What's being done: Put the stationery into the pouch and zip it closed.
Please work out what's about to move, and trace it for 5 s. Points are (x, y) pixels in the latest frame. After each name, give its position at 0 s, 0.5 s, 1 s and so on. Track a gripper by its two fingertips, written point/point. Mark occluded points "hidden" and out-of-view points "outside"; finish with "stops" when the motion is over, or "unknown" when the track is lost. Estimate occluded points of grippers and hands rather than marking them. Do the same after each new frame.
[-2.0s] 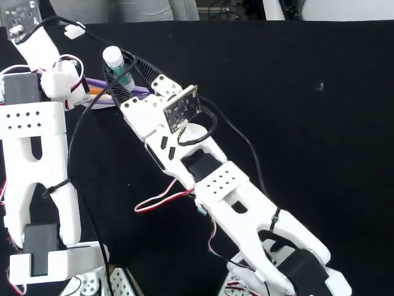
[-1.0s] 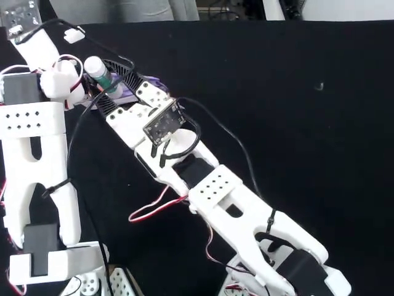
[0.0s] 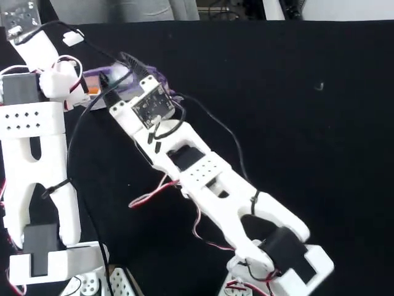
translucent purple zipper pouch: (116, 88) (116, 89) (116, 90) (116, 90) (116, 89) (116, 88) (116, 88) (116, 88) (119, 89) (131, 95) (148, 106)
green and white glue stick: (122, 81) (122, 86) (122, 89) (122, 89) (122, 89) (122, 89) (122, 89) (122, 89) (124, 91) (132, 99) (144, 111)
white and mint eraser: hidden hidden (210, 200) hidden (210, 200) (209, 200) (205, 199) (199, 185) (192, 157) (190, 125) (188, 87)
orange and black pen: (106, 90) (107, 91) (108, 91) (108, 91) (107, 91) (107, 90) (107, 90) (107, 90) (110, 91) (121, 97) (137, 107)
cream pen: (106, 94) (108, 94) (109, 94) (109, 94) (109, 94) (108, 93) (108, 93) (109, 93) (111, 94) (121, 101) (137, 110)
left gripper: (85, 96)/(86, 89) (85, 97)/(87, 90) (86, 97)/(87, 90) (86, 97)/(87, 90) (85, 96)/(86, 90) (84, 96)/(86, 89) (84, 96)/(86, 89) (85, 96)/(86, 89) (88, 97)/(89, 90) (100, 102)/(102, 95) (117, 108)/(119, 101)
right gripper: (100, 72)/(121, 53) (121, 89)/(144, 67) (153, 123)/(174, 101) (197, 160)/(215, 145) (212, 175)/(235, 170) (202, 192)/(224, 193) (197, 193)/(216, 196) (192, 181)/(206, 181) (185, 154)/(199, 154) (182, 124)/(199, 123) (176, 93)/(196, 89)

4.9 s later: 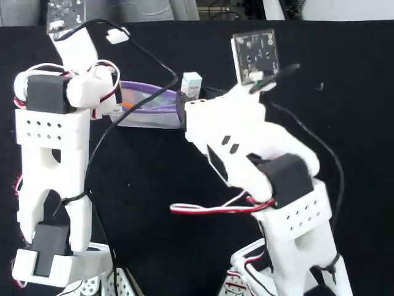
white and mint eraser: (191, 88) (174, 87) (158, 86) (160, 87) (158, 104) (157, 109) (155, 111) stops
left gripper: (117, 108)/(119, 101) (117, 109)/(119, 102) (118, 110)/(119, 103) (119, 110)/(121, 103) (120, 110)/(122, 104) (117, 109)/(119, 102) (113, 107)/(115, 100) (110, 105)/(111, 98) stops
right gripper: (180, 93)/(200, 90) (161, 92)/(182, 85) (142, 90)/(164, 80) (149, 86)/(178, 74) (149, 92)/(196, 73) (158, 104)/(208, 82) (170, 116)/(219, 94) (179, 125)/(225, 102) (178, 120)/(215, 100) (176, 115)/(205, 97) (178, 116)/(205, 99)

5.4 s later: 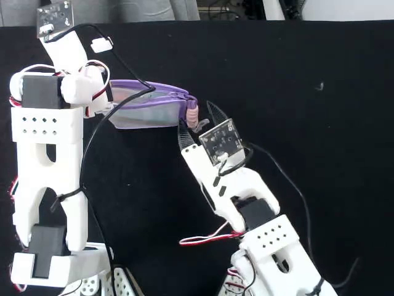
translucent purple zipper pouch: (148, 105) (148, 105) (148, 105) (146, 104) (145, 103) (141, 102) (141, 108) (142, 113) (150, 184) (150, 190) (150, 190)
green and white glue stick: (145, 112) (145, 112) (145, 112) (145, 112) (145, 112) (145, 113) (143, 117) (141, 120) (160, 168) (162, 171) (162, 171)
white and mint eraser: (155, 112) (155, 112) (155, 112) (155, 112) (154, 112) (147, 113) (137, 117) (126, 122) (135, 201) (136, 208) (136, 208)
orange and black pen: (135, 109) (135, 109) (135, 109) (135, 109) (135, 109) (133, 110) (132, 112) (130, 114) (144, 163) (145, 166) (145, 166)
cream pen: (137, 112) (137, 112) (137, 112) (137, 112) (137, 112) (135, 112) (132, 115) (130, 117) (145, 171) (147, 175) (147, 175)
left gripper: (110, 105)/(111, 98) (110, 105)/(111, 98) (110, 105)/(111, 98) (109, 104)/(110, 97) (110, 102)/(111, 84) (98, 96)/(98, 74) (92, 97)/(91, 75) (85, 97)/(83, 76) (84, 96)/(81, 75) (85, 108)/(82, 89) (91, 116)/(86, 99)
right gripper: (180, 118)/(207, 101) (179, 120)/(196, 109) (182, 117)/(199, 107) (181, 118)/(194, 110) (182, 110)/(195, 102) (182, 99)/(197, 92) (182, 91)/(199, 86) (183, 82)/(200, 80) (169, 58)/(188, 52) (187, 114)/(198, 102) (220, 188)/(227, 173)

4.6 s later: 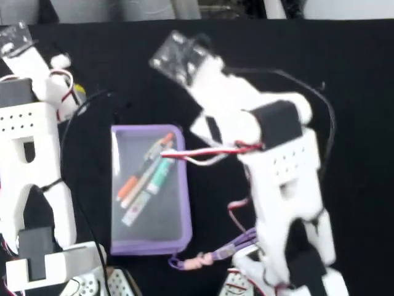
translucent purple zipper pouch: (150, 190) (150, 190) (150, 190) (150, 190) (150, 190) (150, 190) (150, 190) (150, 190) (150, 190) (147, 188) (143, 184)
green and white glue stick: (162, 171) (162, 171) (162, 171) (162, 171) (162, 171) (162, 171) (162, 171) (162, 171) (162, 171) (158, 169) (152, 164)
white and mint eraser: (136, 208) (136, 208) (136, 208) (136, 208) (136, 208) (136, 208) (136, 208) (136, 208) (136, 208) hidden (130, 203)
orange and black pen: (145, 166) (145, 166) (145, 166) (145, 166) (145, 166) (145, 166) (145, 166) (145, 166) (145, 166) (142, 165) (137, 161)
cream pen: (147, 175) (147, 175) (147, 175) (147, 175) (147, 175) (147, 175) (147, 175) (147, 175) (147, 175) (144, 173) (139, 170)
left gripper: (86, 111)/(83, 92) (91, 117)/(87, 100) (92, 117)/(88, 102) (80, 111)/(78, 99) (50, 110)/(50, 101) (30, 111)/(29, 102) (25, 111)/(24, 102) (21, 111)/(19, 103) (18, 112)/(17, 104) (17, 112)/(16, 104) (10, 113)/(9, 106)
right gripper: (191, 126)/(201, 113) (224, 195)/(229, 180) (237, 223)/(240, 210) (231, 234)/(234, 220) (201, 243)/(206, 229) (182, 255)/(187, 240) (179, 256)/(184, 240) (175, 258)/(182, 240) (171, 253)/(179, 236) (162, 230)/(173, 216) (154, 202)/(168, 191)

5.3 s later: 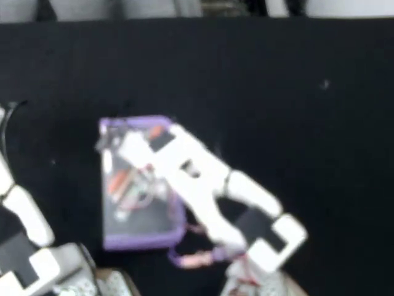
translucent purple zipper pouch: (142, 183) (142, 183) (142, 183) (142, 183) (142, 183) (142, 183) (142, 183) (142, 183) (141, 177) (141, 160) (140, 152)
green and white glue stick: (150, 162) (150, 162) (150, 162) (150, 162) (150, 162) (150, 162) (150, 162) (150, 162) (149, 156) (146, 140) (145, 132)
white and mint eraser: (129, 201) (129, 201) (129, 201) (129, 201) (129, 201) (129, 201) (129, 201) (129, 201) (128, 194) (129, 177) (130, 168)
orange and black pen: (135, 160) (135, 160) (135, 160) (135, 160) (135, 160) (135, 160) (135, 160) (135, 160) (135, 153) (133, 138) (131, 131)
cream pen: (137, 168) (137, 168) (137, 168) (137, 168) (137, 168) (137, 168) (137, 168) (137, 168) (137, 162) (135, 146) (134, 139)
right gripper: (155, 196)/(169, 184) (154, 238)/(165, 223) (149, 257)/(157, 239) (156, 256)/(163, 239) (160, 268)/(166, 251) (162, 265)/(169, 248) (162, 264)/(170, 248) (160, 273)/(167, 257) (156, 267)/(163, 252) (155, 243)/(163, 229) (170, 238)/(178, 223)

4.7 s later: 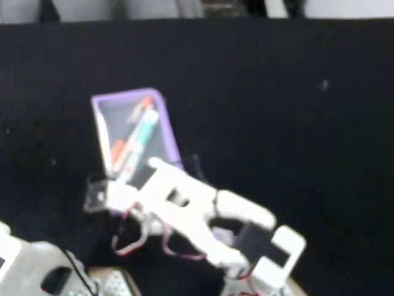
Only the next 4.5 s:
translucent purple zipper pouch: (140, 152) (140, 152) (140, 152) (140, 152) (140, 152) (139, 146) (133, 136) (108, 115) (107, 126) (120, 158)
green and white glue stick: (145, 132) (145, 132) (145, 132) (146, 132) (146, 133) (142, 129) (134, 124) (111, 112) (114, 120) (134, 141)
white and mint eraser: (130, 168) (130, 168) (130, 168) (130, 168) (130, 168) (128, 159) (121, 145) (101, 119) (98, 131) (108, 168)
orange and black pen: (131, 131) (131, 131) (131, 131) (131, 131) (131, 131) (128, 128) (122, 122) (105, 107) (107, 114) (121, 135)
cream pen: (134, 139) (134, 139) (134, 139) (134, 139) (134, 139) (131, 134) (125, 127) (106, 112) (106, 120) (119, 143)
left gripper: outside outside outside outside outside outside outside (29, 125)/(30, 117) (33, 126)/(33, 118) (39, 129)/(40, 120)
right gripper: (156, 232)/(164, 218) (179, 243)/(186, 226) (183, 247)/(191, 230) (186, 237)/(196, 219) (186, 229)/(194, 216) (182, 199)/(189, 188) (172, 162)/(179, 153) (143, 126)/(148, 115) (135, 118)/(142, 105) (142, 129)/(153, 114)

